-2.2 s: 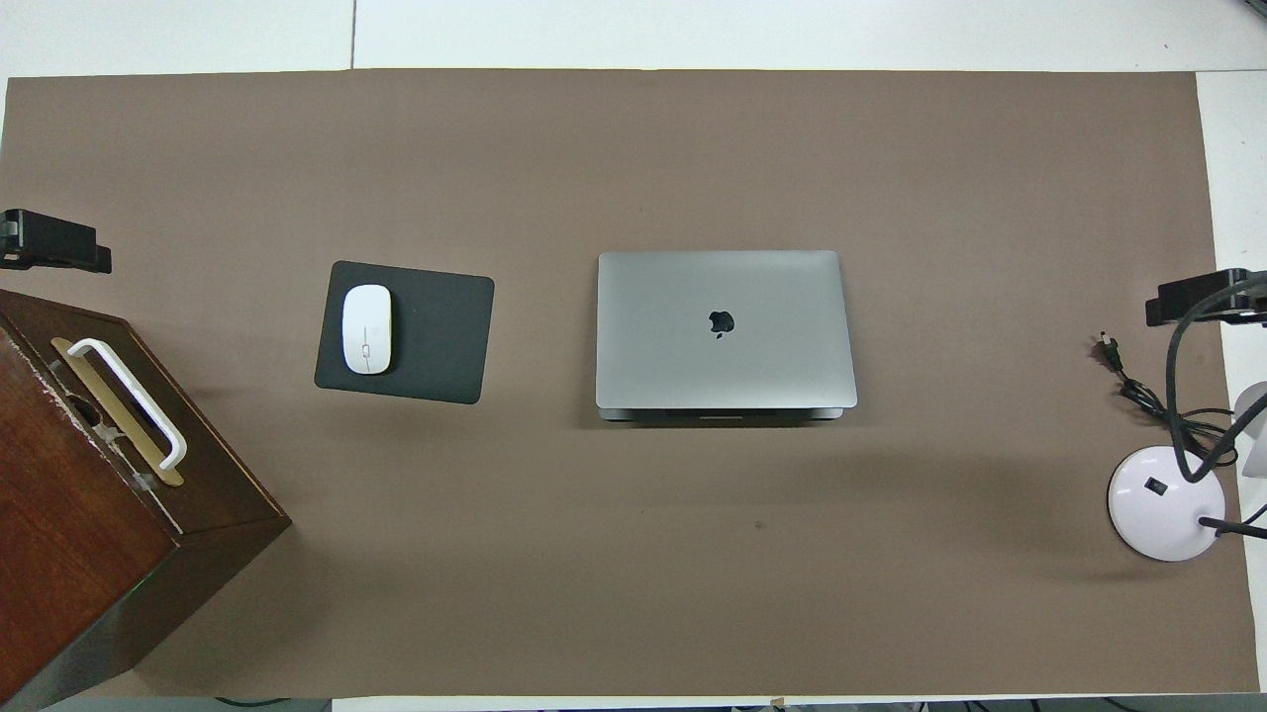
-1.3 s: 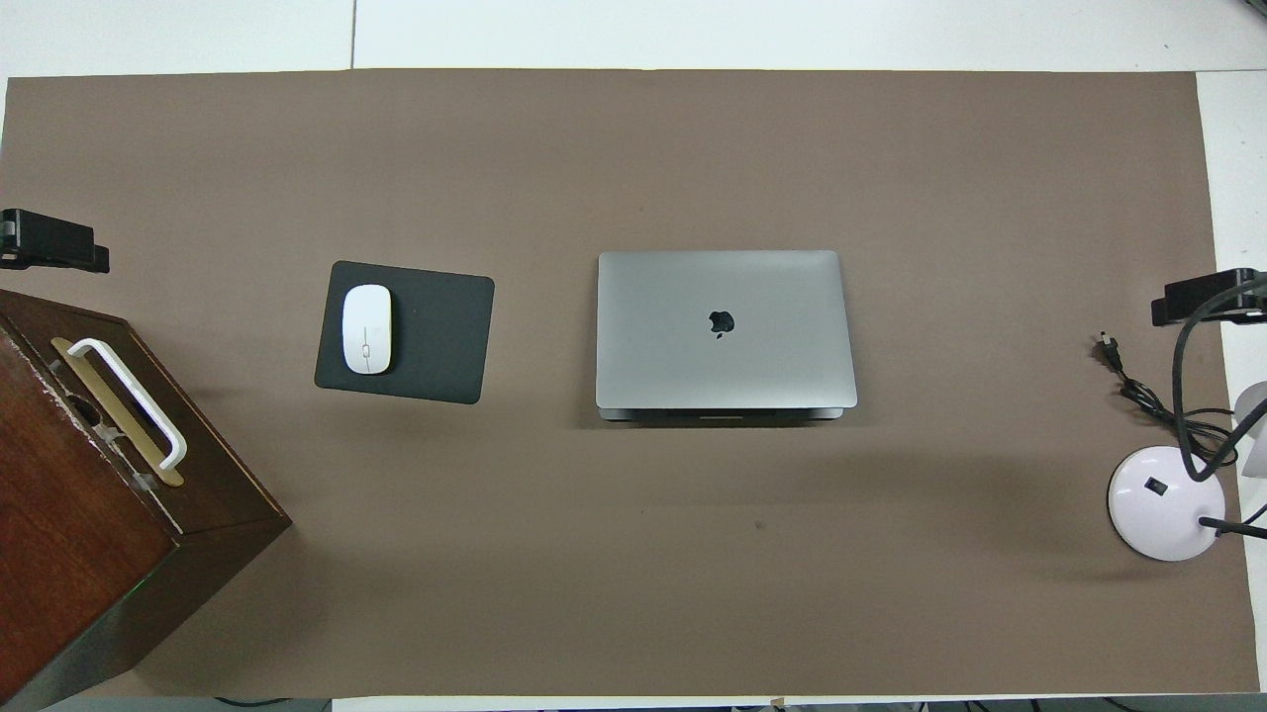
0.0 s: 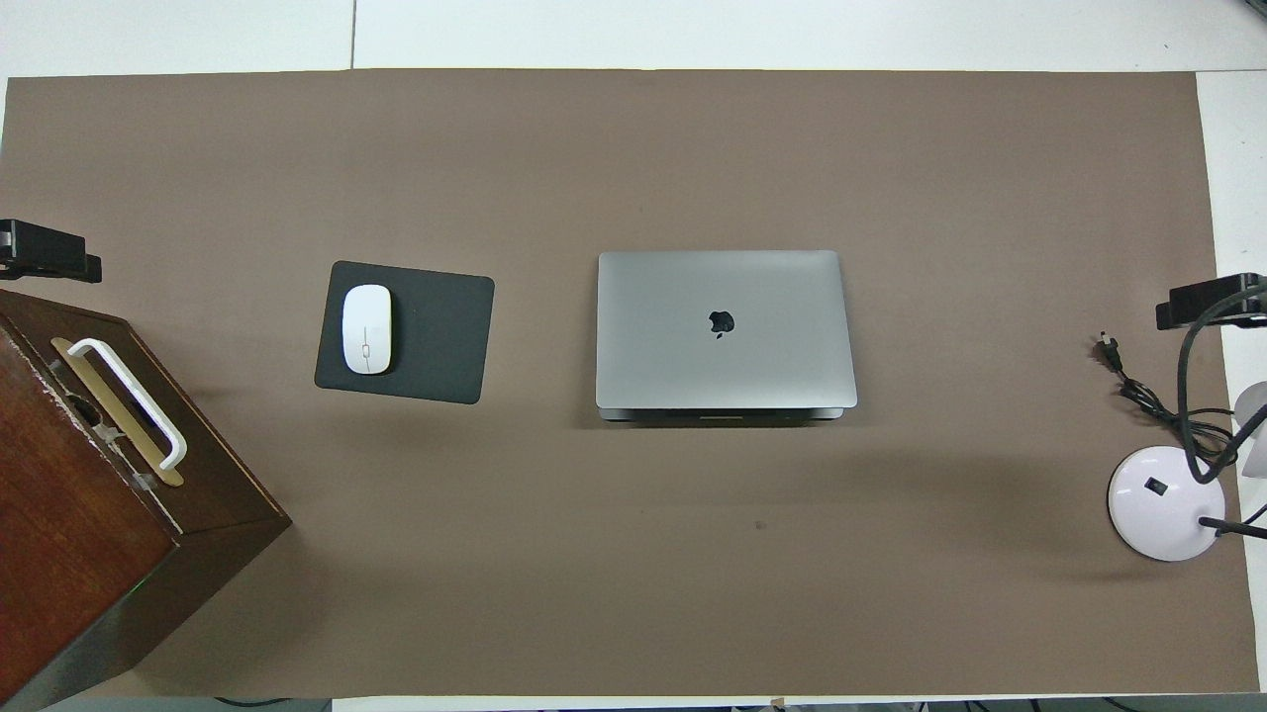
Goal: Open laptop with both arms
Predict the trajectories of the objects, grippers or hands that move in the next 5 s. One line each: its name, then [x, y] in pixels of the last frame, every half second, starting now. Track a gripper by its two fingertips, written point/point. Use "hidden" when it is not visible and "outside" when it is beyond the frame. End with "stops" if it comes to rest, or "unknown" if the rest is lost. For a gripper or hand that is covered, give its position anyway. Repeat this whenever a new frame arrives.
robot's left gripper: [88, 267]/outside [46, 271]/[39, 272] [34, 256]/[33, 256] [42, 218]/[41, 218] [149, 243]/[148, 243] [291, 308]/[290, 308] [382, 360]/[381, 360] [445, 382]/[444, 382] [504, 400]/[504, 400] [558, 429]/[557, 429] [574, 425]/[574, 424]
robot's right gripper: outside/[1167, 316] [1261, 316]/[1173, 317] [1203, 322]/[1108, 312] [1070, 352]/[999, 317] [942, 386]/[891, 335] [858, 408]/[823, 346] [801, 424]/[774, 362] [748, 447]/[724, 386] [720, 467]/[703, 406] stops

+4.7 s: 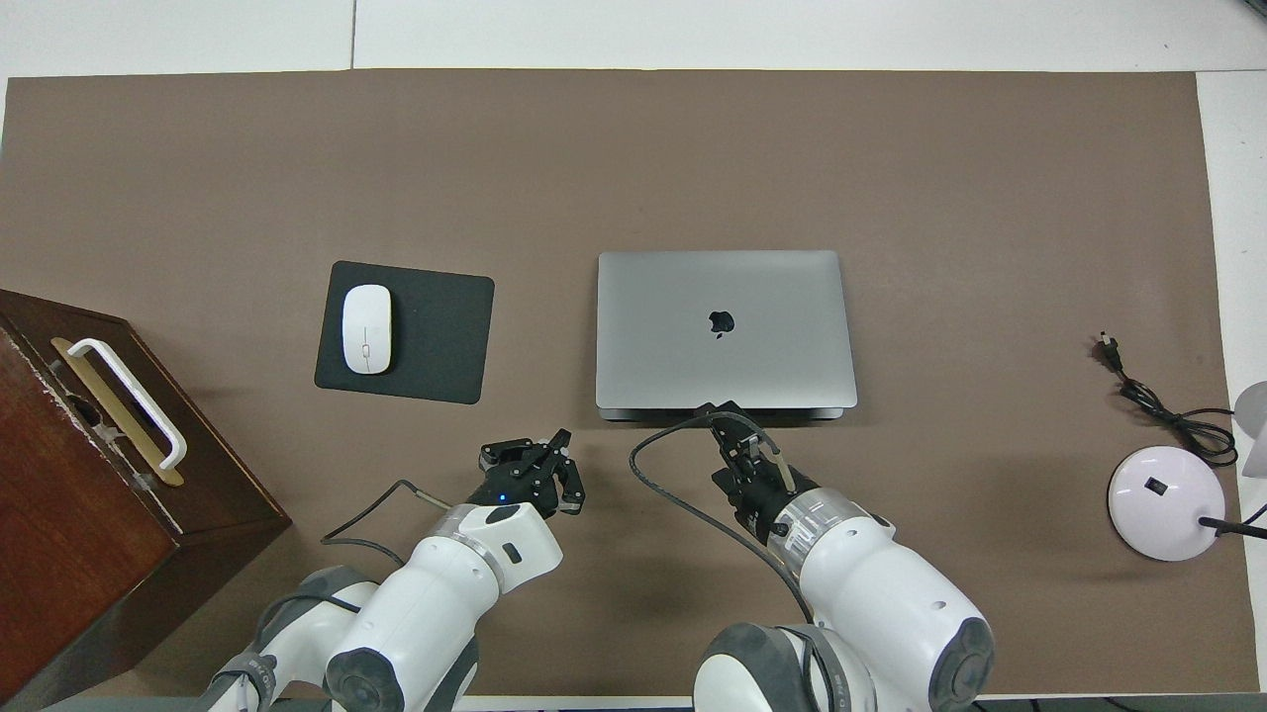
robot's left gripper: [565, 433]/[565, 433] [588, 416]/[587, 416] [599, 400]/[599, 400] [605, 392]/[605, 392] stops
robot's right gripper: [717, 471]/[701, 411] [732, 462]/[715, 403] [734, 456]/[717, 397] [745, 431]/[727, 372] [744, 421]/[725, 363] [740, 413]/[721, 354] [735, 406]/[716, 347] [723, 402]/[701, 342] [710, 377]/[689, 314] [695, 371]/[672, 308] [693, 368]/[657, 309]

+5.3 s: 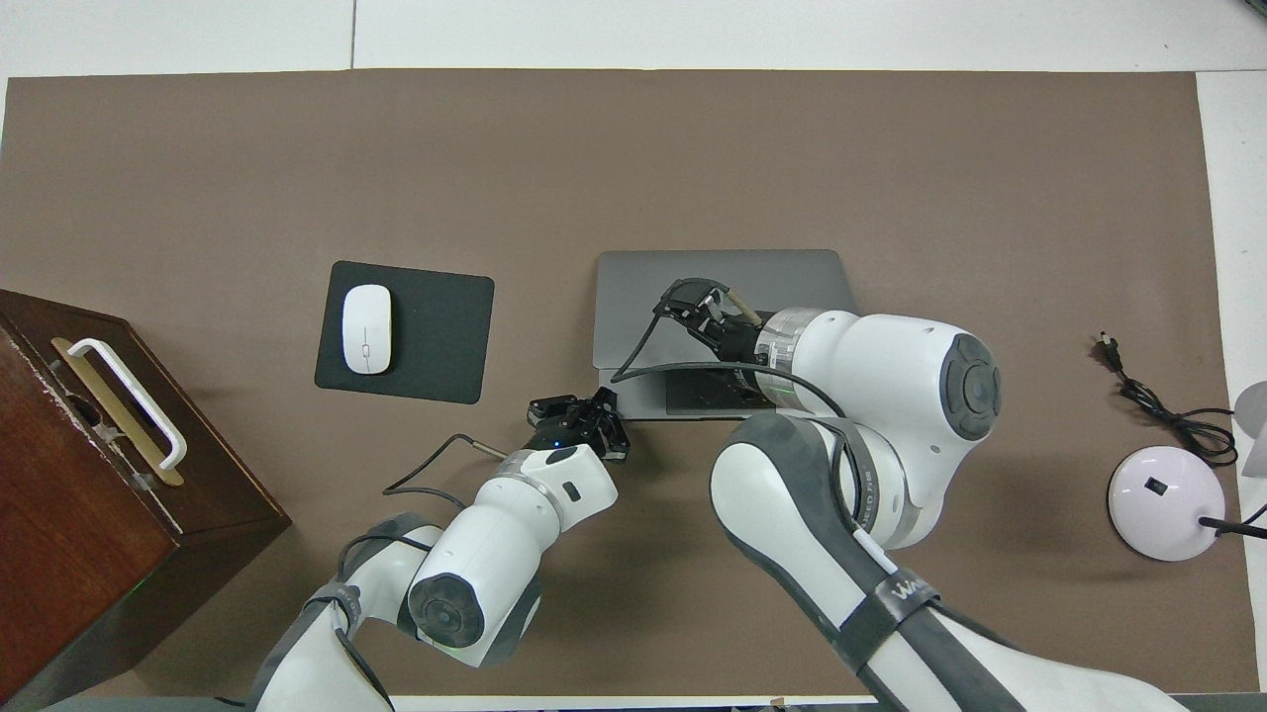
robot's right gripper: [703, 364]/[661, 309] [727, 344]/[672, 298] [739, 327]/[679, 285] [756, 312]/[694, 268] [770, 294]/[702, 254] [786, 278]/[713, 243] [797, 266]/[721, 235] [809, 251]/[730, 227] [829, 233]/[748, 214] [841, 222]/[758, 211] [853, 215]/[769, 209]

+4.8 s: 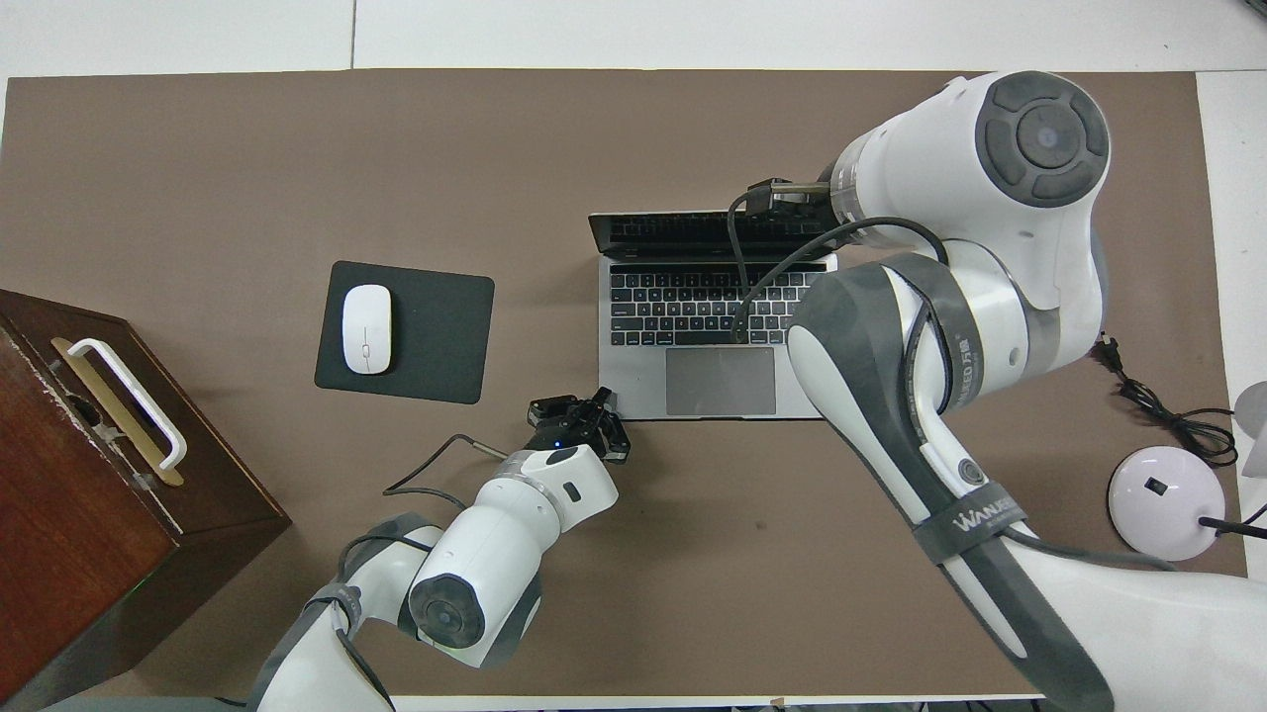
robot's left gripper: [606, 391]/[605, 391] [606, 391]/[605, 391] [606, 391]/[605, 391] [606, 391]/[605, 391] [606, 391]/[605, 391] [606, 391]/[605, 391] [592, 363]/[591, 363] [578, 337]/[578, 337] [539, 308]/[539, 308] [472, 275]/[472, 275] [343, 256]/[342, 256]
robot's right gripper: [850, 217]/[767, 210] [858, 209]/[775, 206] [872, 196]/[788, 197] [858, 219]/[776, 214] [890, 279]/[806, 273] [1025, 355]/[936, 367] [1151, 329]/[1054, 346] [1171, 326]/[1073, 340] [1182, 325]/[1084, 337] [1175, 326]/[1078, 338] [1172, 326]/[1075, 338]

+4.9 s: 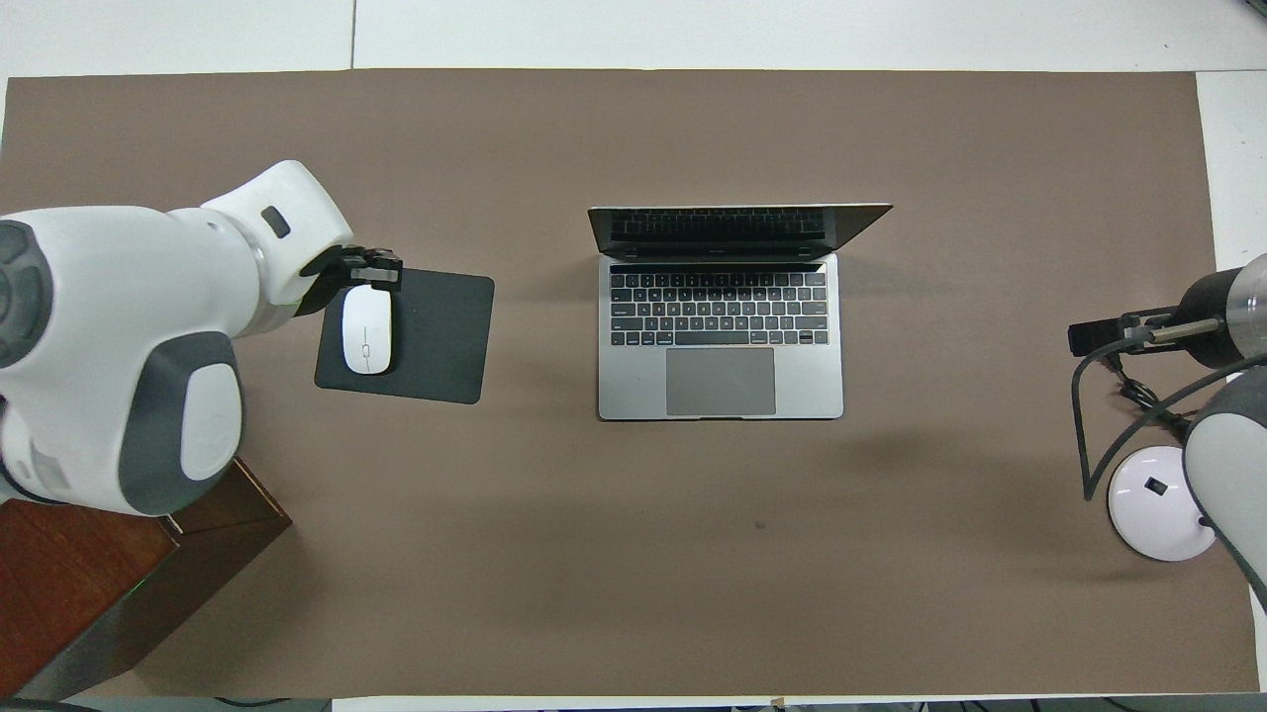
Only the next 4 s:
robot's left gripper: [383, 256]/[382, 256] [227, 256]/[226, 256] [96, 278]/[95, 278] [81, 283]/[38, 285] [99, 276]/outside [101, 282]/outside [117, 311]/[12, 331] stops
robot's right gripper: [1172, 326]/[1075, 338] [1172, 323]/[1075, 335] [1148, 312]/[1055, 322] [1147, 314]/[1054, 324] [1167, 331]/[1071, 342] [1183, 327]/[1084, 337] stops

